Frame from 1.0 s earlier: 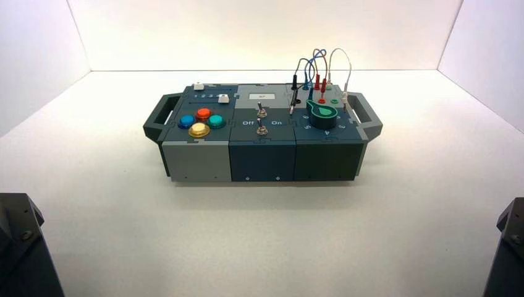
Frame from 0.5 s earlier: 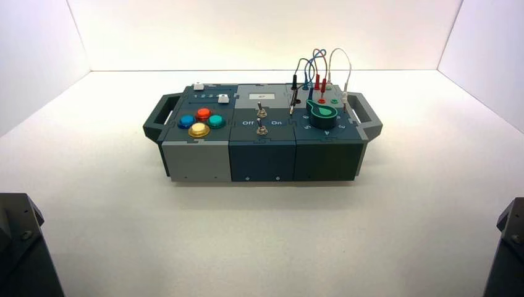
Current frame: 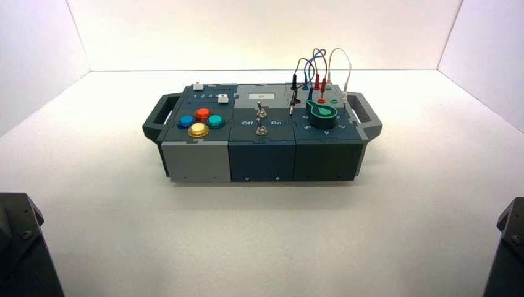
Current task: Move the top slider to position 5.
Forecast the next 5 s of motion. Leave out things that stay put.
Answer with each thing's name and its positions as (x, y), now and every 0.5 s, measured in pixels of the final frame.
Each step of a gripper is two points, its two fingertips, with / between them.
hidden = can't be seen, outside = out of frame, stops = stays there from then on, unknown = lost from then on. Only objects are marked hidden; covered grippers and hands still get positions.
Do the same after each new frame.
white slider knob: (199, 86) (199, 86) (199, 86) (199, 86) (199, 86) (200, 86) (206, 86) (212, 86) (220, 86) (228, 86) (230, 86)
robot's left gripper: outside outside (150, 36)/(150, 36) (177, 63)/(177, 63) (188, 79)/(188, 79) (194, 78)/(194, 78) (199, 80)/(199, 80) (208, 81)/(208, 81) (216, 83)/(216, 83) (223, 84)/(223, 84) (225, 84)/(225, 84)

